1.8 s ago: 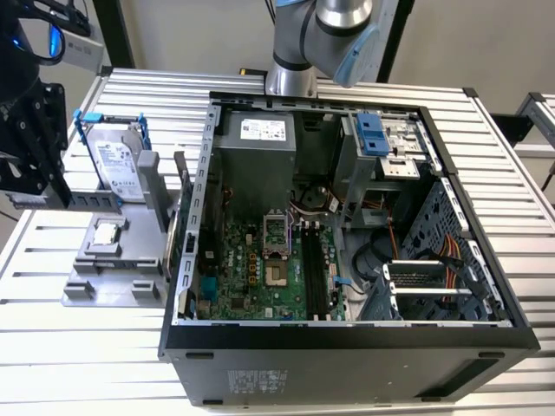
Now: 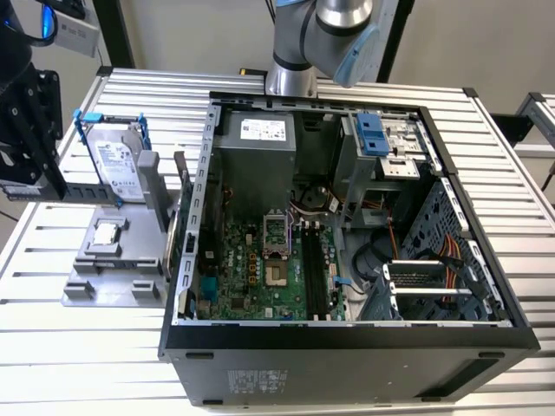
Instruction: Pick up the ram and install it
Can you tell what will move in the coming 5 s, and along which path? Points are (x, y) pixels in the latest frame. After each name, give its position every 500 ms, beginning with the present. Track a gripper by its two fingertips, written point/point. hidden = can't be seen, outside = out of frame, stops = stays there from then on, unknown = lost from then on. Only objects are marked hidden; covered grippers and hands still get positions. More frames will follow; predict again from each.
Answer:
black robot gripper: (53, 200)/(55, 196) (52, 198)/(54, 194) (51, 196)/(53, 192) (50, 194)/(52, 190) (49, 192)/(51, 188) (51, 192)/(53, 188) (53, 192)/(56, 188) (55, 192)/(58, 188) (58, 192)/(60, 188) stops

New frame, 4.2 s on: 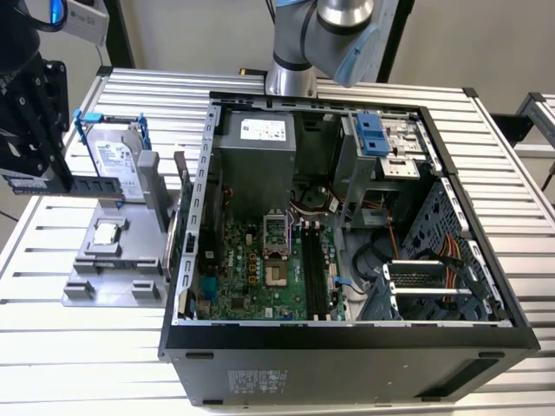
RAM stick: (64, 185) (66, 185) (67, 185) (68, 185) (69, 185) (71, 185) (73, 185) (74, 185) (75, 185) stops
black robot gripper: (59, 192)/(62, 188) (60, 192)/(63, 188) (62, 192)/(64, 188) (63, 192)/(66, 188) (64, 192)/(67, 188) (66, 192)/(69, 188) (67, 192)/(70, 188) (68, 192)/(71, 188) (70, 192)/(73, 188) stops

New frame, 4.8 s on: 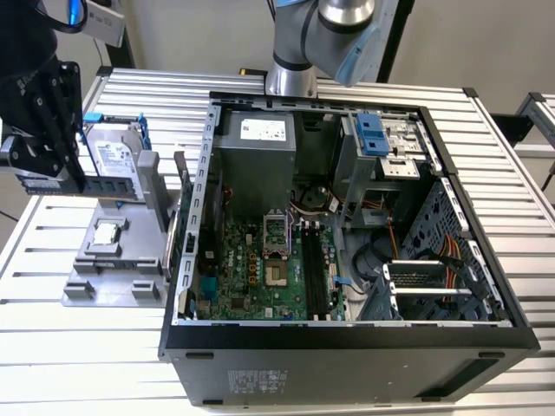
RAM stick: (78, 185) (81, 185) (84, 185) (88, 185) (91, 185) (94, 185) (96, 185) (98, 185) (100, 186) (103, 186) (105, 186)
black robot gripper: (73, 192)/(75, 188) (76, 192)/(79, 188) (79, 192)/(82, 188) (83, 192)/(85, 188) (86, 192)/(89, 188) (89, 192)/(92, 188) (91, 193)/(94, 189) (93, 193)/(96, 189) (96, 193)/(98, 189) (98, 193)/(101, 189) (101, 193)/(103, 189)

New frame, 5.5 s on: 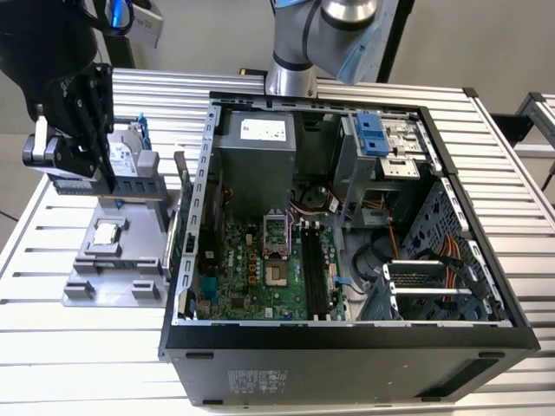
RAM stick: (108, 186) (111, 186) (114, 186) (117, 186) (120, 186) (122, 186) (125, 186) (129, 186) (132, 186) (134, 186) (137, 186)
black robot gripper: (103, 193)/(106, 189) (106, 193)/(109, 189) (110, 193)/(112, 189) (113, 193)/(115, 189) (116, 193)/(118, 189) (119, 193)/(121, 189) (122, 193)/(124, 189) (125, 193)/(127, 189) (128, 193)/(130, 189) (131, 193)/(133, 189) (134, 193)/(136, 189)

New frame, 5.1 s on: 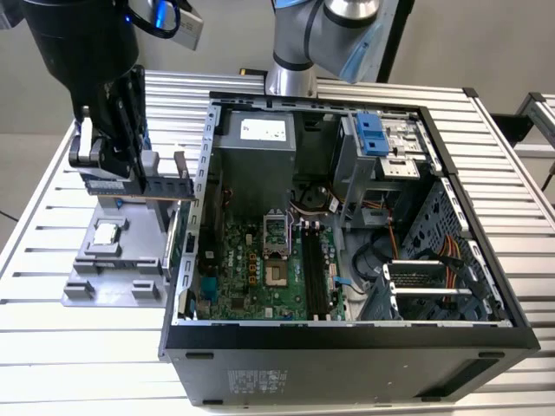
RAM stick: (138, 186) (141, 186) (143, 186) (146, 186) (148, 186) (150, 186) (153, 186) (155, 186) (157, 186) stops
black robot gripper: (134, 193)/(136, 189) (137, 193)/(139, 189) (140, 193)/(142, 189) (143, 193)/(144, 189) (145, 193)/(147, 189) (148, 193)/(149, 189) (150, 193)/(152, 189) (152, 193)/(154, 189) (155, 194)/(157, 189) stops

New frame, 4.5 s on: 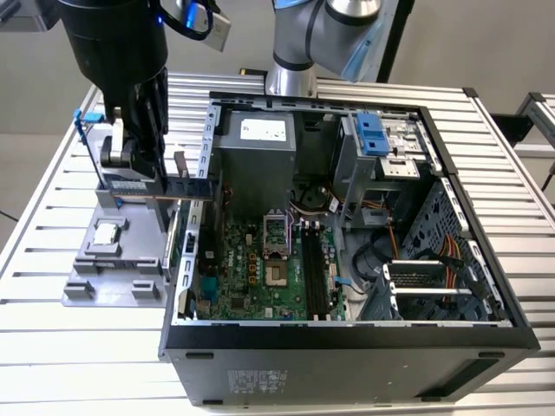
RAM stick: (160, 186) (162, 186) (164, 186) (166, 186) (168, 187) (171, 187) (173, 187) (176, 187) (179, 187) stops
black robot gripper: (157, 194)/(159, 190) (159, 194)/(161, 190) (161, 194)/(163, 190) (164, 194)/(165, 190) (166, 194)/(168, 190) (168, 194)/(170, 190) (171, 194)/(172, 190) (173, 194)/(175, 190) (175, 194)/(177, 190) (178, 194)/(179, 190) (180, 194)/(182, 190)

